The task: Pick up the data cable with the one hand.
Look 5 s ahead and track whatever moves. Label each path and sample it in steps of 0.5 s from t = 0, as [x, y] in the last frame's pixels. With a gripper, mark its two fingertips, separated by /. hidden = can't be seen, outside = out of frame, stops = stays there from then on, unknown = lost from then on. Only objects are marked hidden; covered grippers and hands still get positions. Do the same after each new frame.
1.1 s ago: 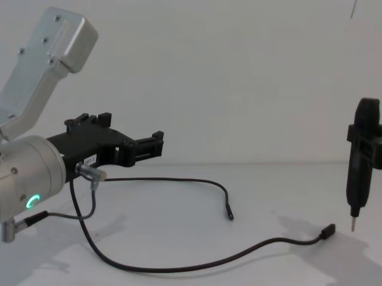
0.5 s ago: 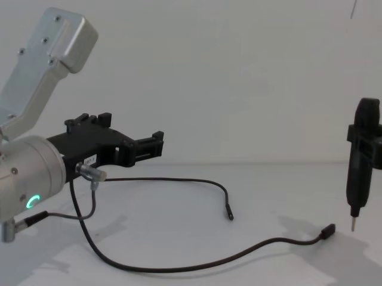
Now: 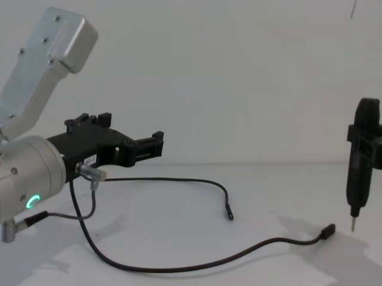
black data cable: [191, 229] [191, 229] [191, 229] [191, 229] [191, 229] [191, 229] [191, 229] [190, 229] [187, 227] [183, 226] [179, 223]
black test pen: [362, 160] [362, 160] [362, 160] [362, 160] [362, 160] [362, 160] [362, 160] [362, 160] [363, 154] [365, 145] [368, 129]
left gripper: [159, 144]/[106, 122] [173, 157]/[124, 132] [186, 170]/[141, 142] [216, 188]/[172, 164] [244, 207]/[201, 185] [265, 231]/[223, 208] [279, 249]/[246, 230] [279, 255]/[255, 238] [272, 252]/[256, 240] [265, 248]/[254, 240] [255, 241]/[248, 235]
right gripper: [351, 134]/[371, 132] [351, 134]/[371, 132] [351, 134]/[371, 132] [351, 134]/[371, 132] [351, 134]/[371, 132] [351, 134]/[371, 132] [351, 134]/[371, 132] [351, 134]/[371, 132] [352, 129]/[372, 127] [355, 119]/[374, 118] [360, 100]/[377, 101]

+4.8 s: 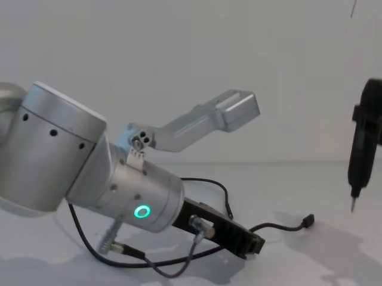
black data cable: [181, 225] [177, 219] [174, 215] stops
black test pen: [366, 139] [370, 113] [370, 98] [359, 104] [350, 113] [346, 122] [342, 129] [340, 133] [338, 135] [335, 137] [334, 137]
left gripper: [260, 245]/[253, 240] [247, 235]/[241, 229] [237, 227]/[232, 221] [234, 224]/[228, 218] stops
right gripper: [356, 114]/[375, 113] [366, 80]/[379, 82] [370, 63]/[380, 67] [358, 73]/[371, 76] [347, 84]/[361, 87] [342, 94]/[355, 97] [337, 101]/[351, 103] [336, 105]/[349, 108] [334, 108]/[347, 110] [331, 109]/[345, 112] [330, 110]/[344, 112]

